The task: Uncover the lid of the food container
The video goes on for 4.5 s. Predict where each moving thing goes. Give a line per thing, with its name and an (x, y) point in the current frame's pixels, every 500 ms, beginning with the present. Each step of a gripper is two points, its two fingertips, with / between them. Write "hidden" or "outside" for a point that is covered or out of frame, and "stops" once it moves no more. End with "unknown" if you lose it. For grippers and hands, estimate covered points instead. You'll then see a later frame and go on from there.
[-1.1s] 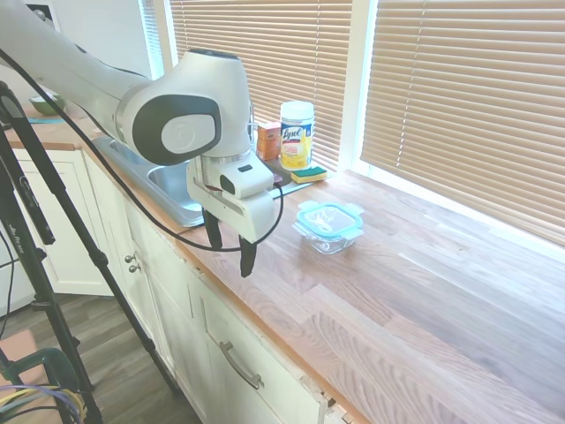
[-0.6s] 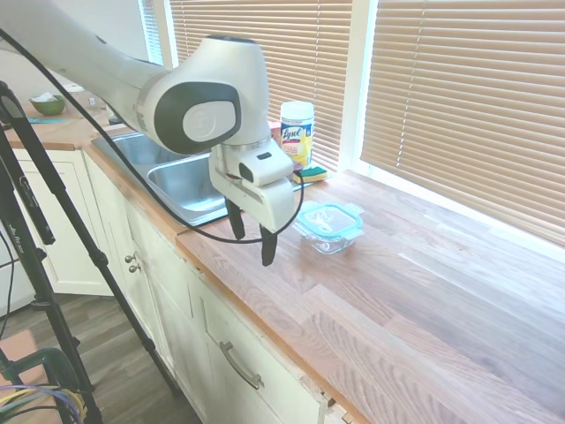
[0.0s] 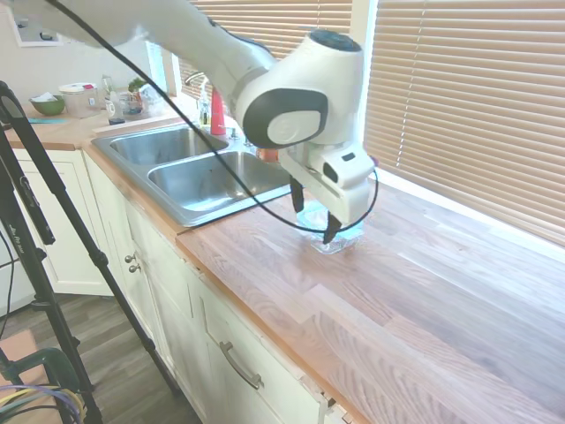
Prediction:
clear container lid with blue rim: (329, 219) (329, 219) (329, 219) (329, 219) (329, 219) (329, 219) (328, 218) (318, 215) (298, 208) (279, 201)
gripper: (324, 238)/(299, 212) (356, 233)/(332, 205) (368, 242)/(348, 211) (363, 251)/(346, 218) (360, 254)/(343, 221) (355, 249)/(343, 225) (349, 239)/(342, 228) (347, 217)/(347, 216) (318, 167)/(318, 167) (277, 164)/(277, 164)

